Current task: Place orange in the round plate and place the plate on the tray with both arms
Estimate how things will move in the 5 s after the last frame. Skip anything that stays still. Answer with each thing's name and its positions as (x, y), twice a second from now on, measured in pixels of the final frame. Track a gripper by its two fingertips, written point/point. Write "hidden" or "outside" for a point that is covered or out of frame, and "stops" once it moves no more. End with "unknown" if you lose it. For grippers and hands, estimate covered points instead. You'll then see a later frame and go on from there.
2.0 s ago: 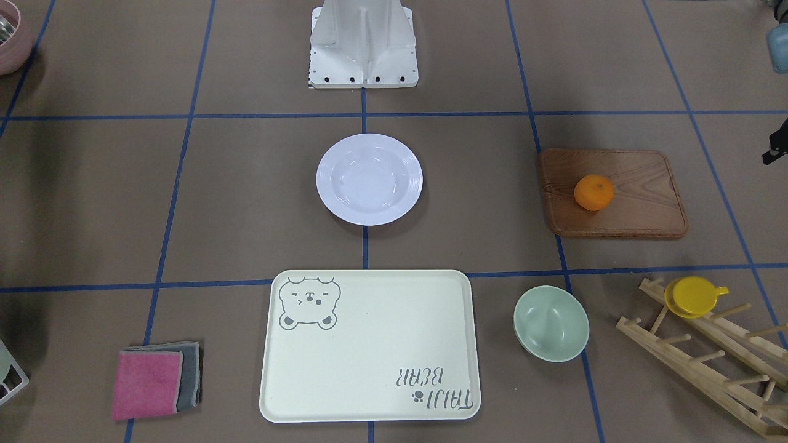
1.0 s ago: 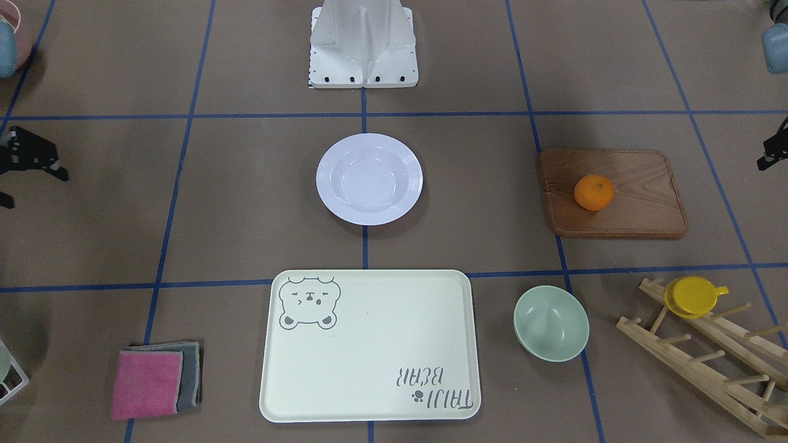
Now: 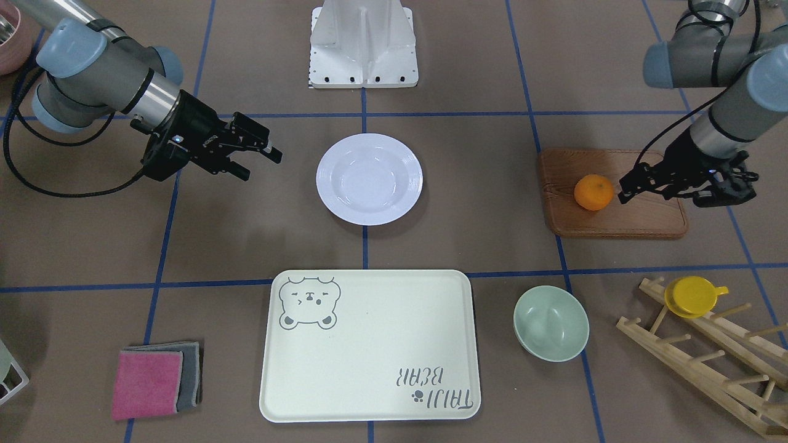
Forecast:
orange: (593, 192) (593, 192) (593, 192) (593, 192) (591, 193) (547, 190) (491, 186) (444, 182) (407, 180) (383, 180) (363, 180)
robot's left gripper: (666, 197)/(625, 199) (621, 195)/(581, 199) (617, 192)/(578, 195) (620, 188)/(582, 193) (608, 189)/(571, 193) (592, 191)/(562, 194) (525, 191)/(493, 196) (450, 174)/(418, 179) (417, 174)/(385, 178) (412, 177)/(376, 180) (416, 175)/(375, 178)
robot's right gripper: (278, 160)/(248, 177) (291, 161)/(263, 174) (304, 159)/(276, 171) (313, 155)/(286, 168) (317, 152)/(290, 165) (318, 151)/(291, 165) (317, 162)/(294, 177) (328, 164)/(305, 179) (329, 167)/(305, 180) (332, 169)/(308, 182) (342, 170)/(318, 182)

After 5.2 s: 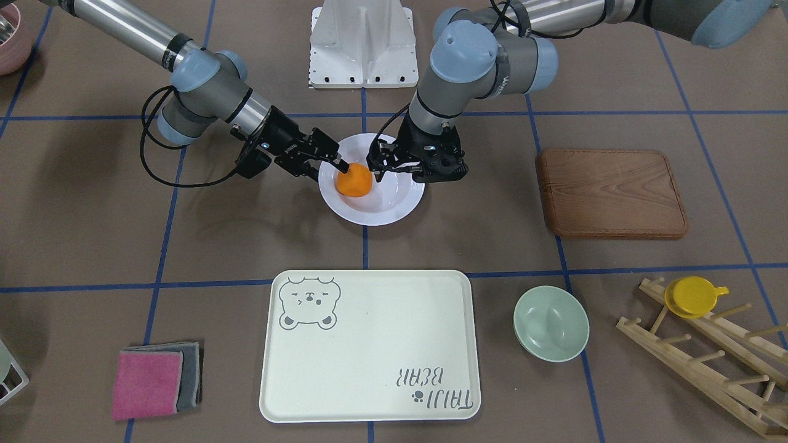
orange: (353, 180) (368, 183) (393, 187) (416, 197) (413, 240) (410, 283) (406, 326) (382, 361) (376, 350) (371, 337) (374, 326)
white round plate: (372, 178) (381, 180) (388, 178) (394, 184) (394, 223) (394, 261) (393, 300) (373, 334) stops
robot's left gripper: (421, 175)/(380, 177) (430, 175)/(388, 177) (436, 175)/(395, 177) (475, 165)/(432, 164) (514, 164)/(467, 160) (563, 181)/(515, 174) (589, 197)/(539, 190) (592, 199)/(543, 192) (593, 199)/(543, 193) (595, 202)/(545, 195) (627, 205)/(576, 197)
robot's right gripper: (346, 170)/(323, 182) (349, 174)/(336, 181) (350, 175)/(350, 175) (356, 173)/(355, 174) (360, 184)/(359, 184) (354, 220)/(354, 220) (340, 280)/(340, 280) (333, 301)/(333, 300) (334, 301)/(333, 300) (345, 270)/(324, 266) (307, 223)/(271, 231)

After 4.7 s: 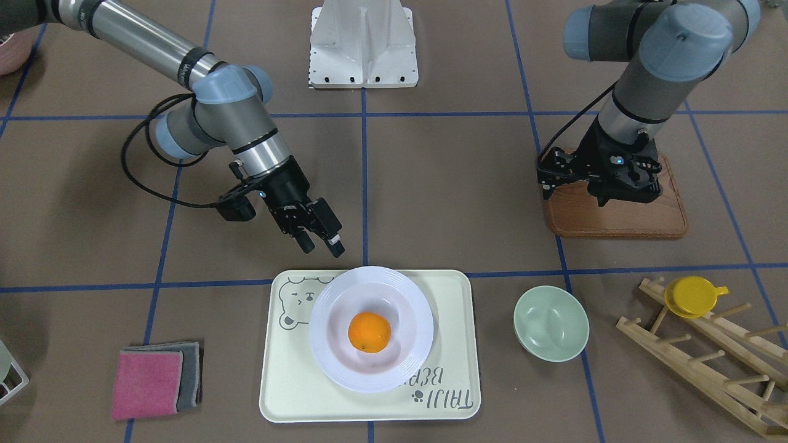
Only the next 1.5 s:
orange: (369, 332) (377, 323) (382, 316) (382, 316)
robot's left gripper: (598, 203)/(548, 196) (657, 206)/(604, 197) (736, 200)/(680, 188) outside/(755, 167)
robot's right gripper: (336, 250)/(308, 249) (289, 218)/(250, 230) (194, 229)/(147, 246) (95, 234)/(38, 253)

